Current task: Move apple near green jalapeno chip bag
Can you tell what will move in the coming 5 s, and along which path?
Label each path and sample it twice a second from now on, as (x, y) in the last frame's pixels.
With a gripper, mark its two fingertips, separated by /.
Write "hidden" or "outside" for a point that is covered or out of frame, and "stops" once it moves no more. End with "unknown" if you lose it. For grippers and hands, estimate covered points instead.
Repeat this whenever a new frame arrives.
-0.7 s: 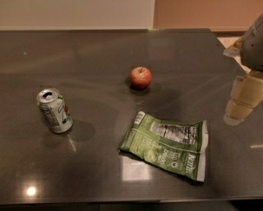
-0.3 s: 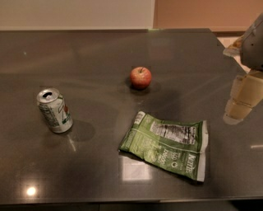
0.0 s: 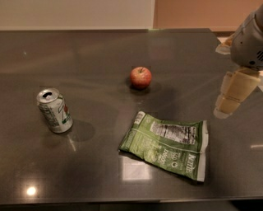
red apple: (141, 78) (141, 78) (141, 78) (141, 78) (141, 78) (141, 78) (143, 77) (145, 76) (148, 75) (150, 78) (148, 83)
robot gripper: (220, 115)/(218, 49) (206, 105)/(207, 48) (186, 96)/(192, 47) (165, 88)/(174, 49) (147, 87)/(159, 54) (140, 90)/(152, 59) (139, 90)/(150, 62) (141, 88)/(150, 64) (143, 86)/(150, 67) (145, 90)/(153, 69) (142, 95)/(150, 74)

